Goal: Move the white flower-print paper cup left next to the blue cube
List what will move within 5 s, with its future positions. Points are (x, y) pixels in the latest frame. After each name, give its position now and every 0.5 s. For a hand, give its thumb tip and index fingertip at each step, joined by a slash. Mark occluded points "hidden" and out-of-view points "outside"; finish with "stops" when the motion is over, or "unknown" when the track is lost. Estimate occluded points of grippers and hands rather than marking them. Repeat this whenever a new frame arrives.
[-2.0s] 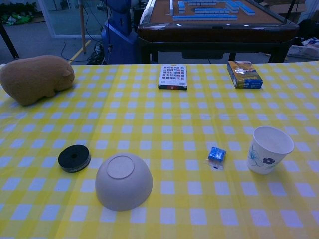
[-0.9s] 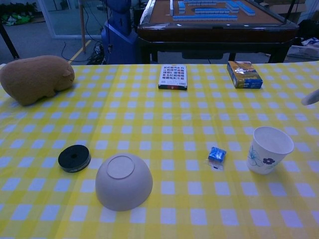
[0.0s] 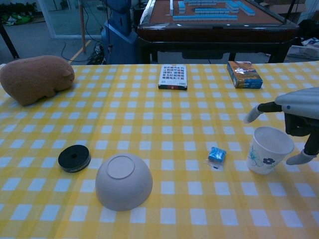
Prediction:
white flower-print paper cup: (269, 150) (269, 150) (270, 149) (278, 132) (286, 121) (280, 137) (286, 135) stops
five-fingered robot hand: (287, 162)/(245, 121) (274, 160)/(243, 130) (276, 158)/(257, 137) (285, 137)/(273, 114) (294, 119)/(288, 103) (297, 122)/(279, 95) (300, 128)/(277, 91) (301, 138)/(272, 107) (298, 145)/(267, 118) (293, 147)/(263, 123) (288, 150)/(261, 129)

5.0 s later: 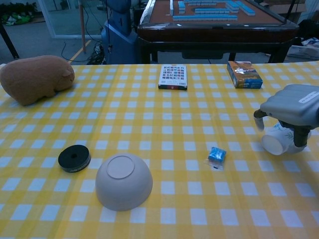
white flower-print paper cup: (286, 135) (286, 136) (280, 130) (248, 125) (227, 127) (217, 133) (212, 138) (209, 142) (213, 150) (217, 148) (217, 148)
five-fingered robot hand: (288, 150)/(261, 129) (284, 150)/(265, 134) (275, 142)/(262, 122) (246, 130)/(236, 107) (228, 126)/(222, 104) (220, 132)/(215, 110) (215, 138)/(211, 115) (213, 142)/(208, 120) (219, 150)/(214, 127) (235, 146)/(218, 103) (285, 150)/(258, 118)

